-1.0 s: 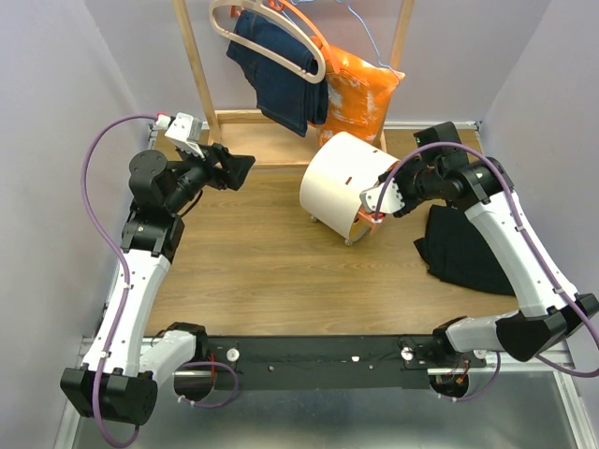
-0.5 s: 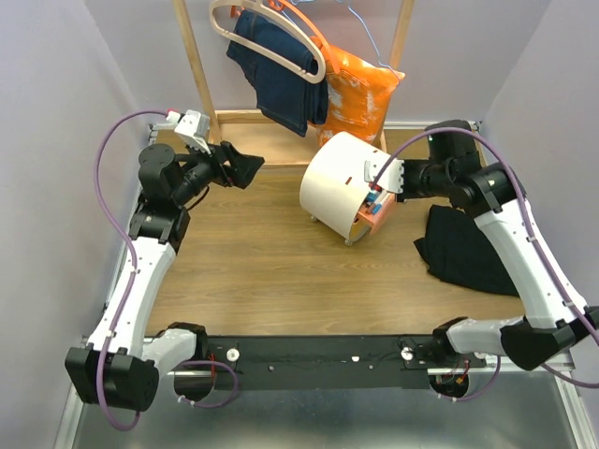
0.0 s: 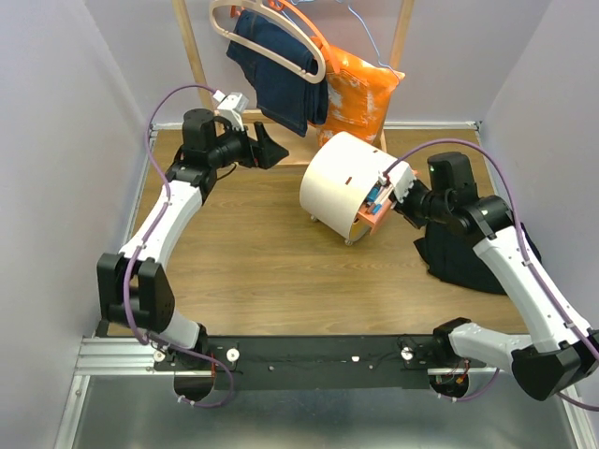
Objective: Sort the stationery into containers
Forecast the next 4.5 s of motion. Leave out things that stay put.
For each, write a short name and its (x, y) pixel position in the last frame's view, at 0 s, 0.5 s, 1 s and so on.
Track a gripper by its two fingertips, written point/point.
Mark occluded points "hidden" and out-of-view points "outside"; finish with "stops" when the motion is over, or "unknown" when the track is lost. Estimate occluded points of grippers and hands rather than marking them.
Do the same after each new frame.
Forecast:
salmon pink drawer: (379, 201) (374, 197) (369, 192) (368, 190) (368, 190) (367, 189) (365, 187) (360, 189) (354, 195) (350, 199)
robot's left gripper: (266, 146)/(287, 151) (284, 159)/(304, 164) (289, 160)/(309, 166) (272, 154)/(293, 162) (297, 203)/(297, 203) (305, 207)/(305, 207) (305, 203)/(305, 203) (296, 178)/(296, 178) stops
robot's right gripper: (397, 208)/(397, 208) (391, 196)/(391, 196) (379, 190)/(379, 190) (386, 190)/(386, 190) (420, 183)/(420, 183) (426, 156)/(426, 156) (391, 160)/(391, 160) (391, 182)/(391, 182) (392, 197)/(392, 197) (393, 207)/(393, 207)

